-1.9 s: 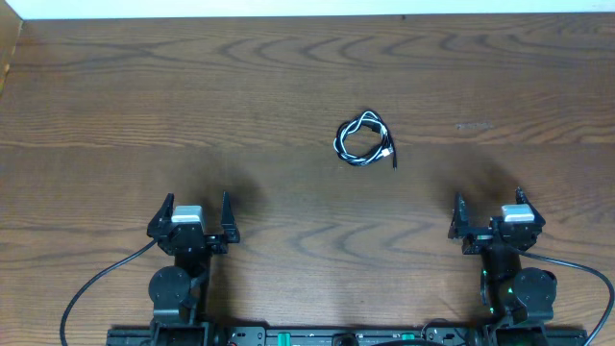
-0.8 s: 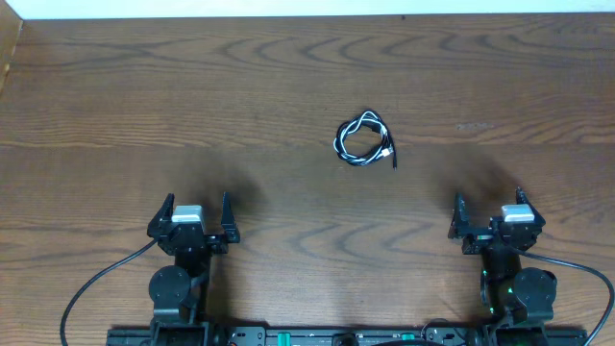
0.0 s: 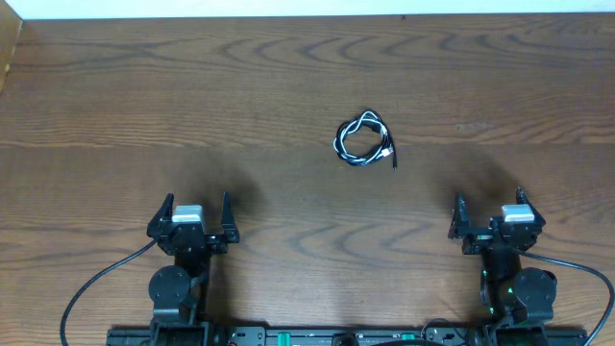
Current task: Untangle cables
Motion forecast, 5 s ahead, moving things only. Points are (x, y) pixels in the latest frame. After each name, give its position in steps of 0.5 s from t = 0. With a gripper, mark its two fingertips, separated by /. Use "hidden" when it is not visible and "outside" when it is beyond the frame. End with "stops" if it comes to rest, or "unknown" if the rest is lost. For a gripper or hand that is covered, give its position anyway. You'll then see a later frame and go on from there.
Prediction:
black cable: (366, 138) (366, 138) (366, 138) (366, 138) (366, 138) (366, 138) (366, 138) (365, 137) (370, 136) (370, 154) (377, 156)
white cable: (362, 138) (362, 138) (362, 138) (362, 138) (362, 138) (362, 138) (362, 138) (362, 137) (367, 136) (367, 154) (375, 155)
robot's left gripper: (173, 196)/(225, 196) (174, 196)/(226, 196) (190, 194)/(240, 199) (220, 149)/(266, 163) (270, 116)/(311, 131) (308, 91)/(346, 105) (321, 114)/(343, 121) (332, 122)/(352, 130) (348, 128)/(350, 129) (349, 152)/(350, 152) (359, 145)/(361, 145)
robot's right gripper: (459, 194)/(514, 191) (454, 195)/(508, 190) (446, 195)/(497, 188) (452, 197)/(506, 186) (442, 172)/(495, 159) (427, 148)/(474, 141) (424, 150)/(456, 145) (424, 153)/(456, 148) (426, 153)/(457, 150) (432, 134)/(454, 137) (407, 115)/(420, 121)

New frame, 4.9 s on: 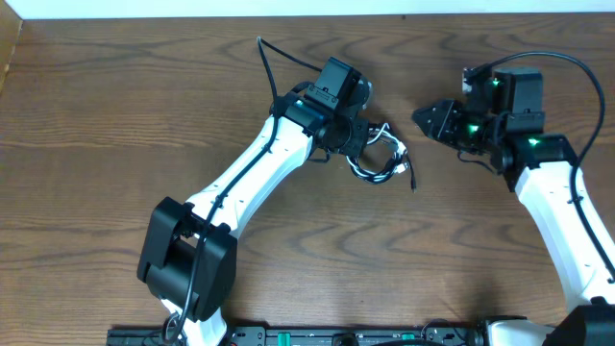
black cable: (378, 155) (377, 161) (372, 164) (371, 160) (368, 162) (363, 170) (363, 178) (371, 187) (379, 197) (385, 200) (389, 200)
white cable: (376, 154) (374, 160) (370, 164) (369, 160) (367, 161) (363, 168) (365, 176) (373, 185) (381, 195) (387, 197) (390, 197)
robot's left gripper: (360, 141)/(361, 142) (359, 146)/(361, 147) (359, 147)/(360, 147) (361, 143)/(363, 144) (352, 133)/(354, 133) (367, 144)/(369, 145) (363, 177)/(367, 179) (338, 168)/(355, 173) (338, 201)/(351, 199) (341, 200)/(354, 197) (361, 199)/(373, 197)
robot's right gripper: (413, 114)/(426, 121) (385, 133)/(396, 140) (369, 143)/(374, 146) (381, 150)/(381, 150) (413, 160)/(413, 160) (415, 154)/(427, 158) (439, 146)/(459, 155) (438, 144)/(467, 157) stops

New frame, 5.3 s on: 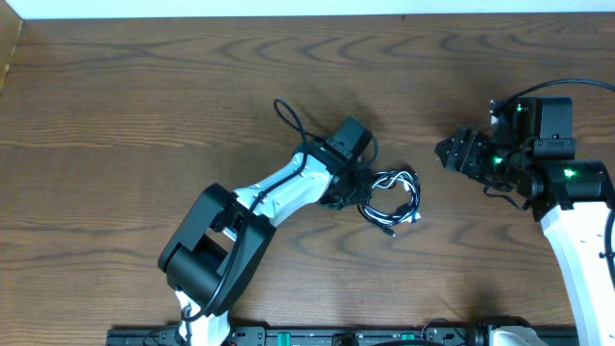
black cable: (389, 200) (395, 203) (400, 205) hidden (338, 155) (335, 159) (321, 160) (333, 170) (354, 175) (403, 161) (412, 158)
white cable: (390, 197) (395, 201) (400, 205) hidden (341, 153) (335, 158) (317, 162) (329, 172) (350, 177) (401, 164) (410, 164)
robot's left gripper: (357, 202)/(365, 201) (368, 201)/(371, 201) (363, 190)/(364, 190) (357, 147)/(358, 148) (341, 138)/(343, 138) (342, 138)/(343, 138) (340, 137)/(341, 137) (339, 139)/(341, 139) (317, 150)/(319, 150) (329, 144)/(347, 147) (356, 153)/(373, 158)
robot's right gripper: (438, 148)/(467, 160) (438, 148)/(467, 160) (441, 148)/(467, 159) (407, 124)/(423, 130) (366, 131)/(379, 138) (336, 139)/(346, 147) (327, 141)/(334, 147) (331, 163)/(335, 166) (356, 181)/(356, 181) (405, 154)/(405, 154) (414, 153)/(414, 153)

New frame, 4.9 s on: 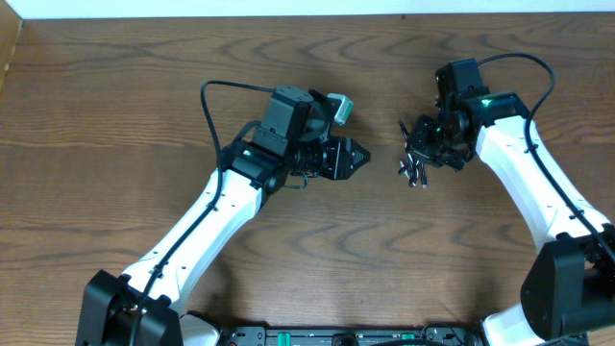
black cable: (413, 158) (405, 160) (402, 161) (402, 161) (404, 162) (407, 165) (403, 151) (403, 142) (407, 143) stops
white cable: (412, 163) (403, 164) (400, 168) (400, 170) (402, 171) (404, 172) (403, 159) (406, 150) (410, 151) stops
robot's left gripper: (354, 152)/(371, 157) (361, 156)/(380, 159) (378, 159)/(394, 160) (374, 163)/(390, 162) (375, 163)/(391, 159) (371, 173)/(386, 167) (374, 170)/(385, 168) (363, 128)/(376, 129) (364, 139)/(383, 138) (376, 149)/(399, 147) (384, 145)/(401, 142)
robot's right gripper: (415, 154)/(415, 154) (405, 156)/(405, 156) (391, 163)/(391, 163) (391, 161)/(391, 161) (391, 161)/(391, 161) (392, 163)/(392, 163) (399, 157)/(399, 157) (397, 143)/(397, 143) (406, 141)/(406, 141) stops

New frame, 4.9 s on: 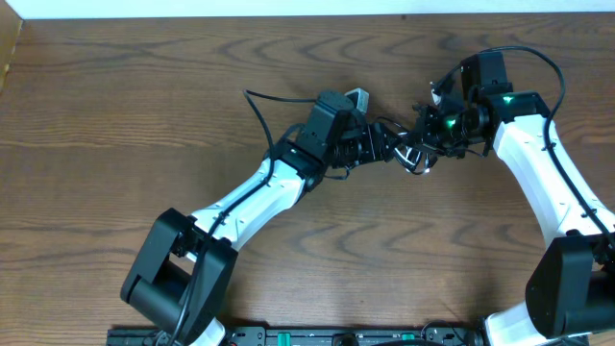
black cable: (410, 144) (411, 145) (399, 124) (357, 122) (334, 127) (338, 126) (335, 118) (332, 110) (330, 102) (333, 110) (330, 109)
white cable: (412, 151) (412, 151) (400, 127) (360, 126) (339, 133) (343, 136) (340, 129) (336, 121) (332, 113) (339, 120) (335, 116)
robot's left gripper: (381, 144)/(401, 140) (390, 150)/(403, 147) (377, 151)/(378, 151) (321, 141)/(322, 141) (328, 119)/(330, 119) (333, 122)/(334, 122) (333, 123)/(335, 123) (334, 116)/(335, 117) (323, 84)/(325, 84) stops
robot's right gripper: (405, 141)/(405, 141) (406, 139)/(406, 139) (399, 114)/(399, 114) (466, 105)/(466, 105) (438, 114)/(449, 126) (389, 116)/(401, 126) (357, 121)/(371, 129) (344, 146)/(348, 148) (390, 140)/(391, 140) (371, 109)/(376, 111) (323, 112)/(338, 120)

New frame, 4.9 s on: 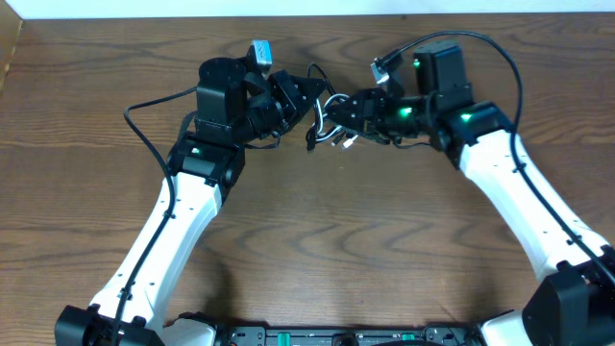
black cable: (331, 110) (328, 108) (357, 114) (380, 146) (404, 177) (419, 197) (420, 198) (420, 198) (422, 199) (411, 199) (390, 182)
white cable: (335, 118) (333, 108) (365, 106) (382, 139) (398, 172) (408, 192) (408, 192) (408, 192) (410, 195) (401, 191) (385, 171)
robot's left gripper: (323, 84)/(324, 83) (337, 95)/(338, 94) (320, 121)/(321, 120) (268, 141)/(269, 141) (276, 149)/(297, 146) (302, 148)/(330, 149) (368, 154)/(391, 161) (376, 168)/(393, 177) (383, 178)/(392, 184) (383, 178)/(384, 179) (378, 133)/(379, 134)
robot's right gripper: (328, 115)/(342, 123) (322, 106)/(332, 112) (376, 100)/(376, 100) (455, 116)/(455, 116) (448, 133)/(452, 137) (426, 132)/(444, 143) (452, 139)/(474, 154) (454, 143)/(477, 158) (452, 144)/(476, 160) (435, 146)/(462, 159) (437, 145)/(461, 158)

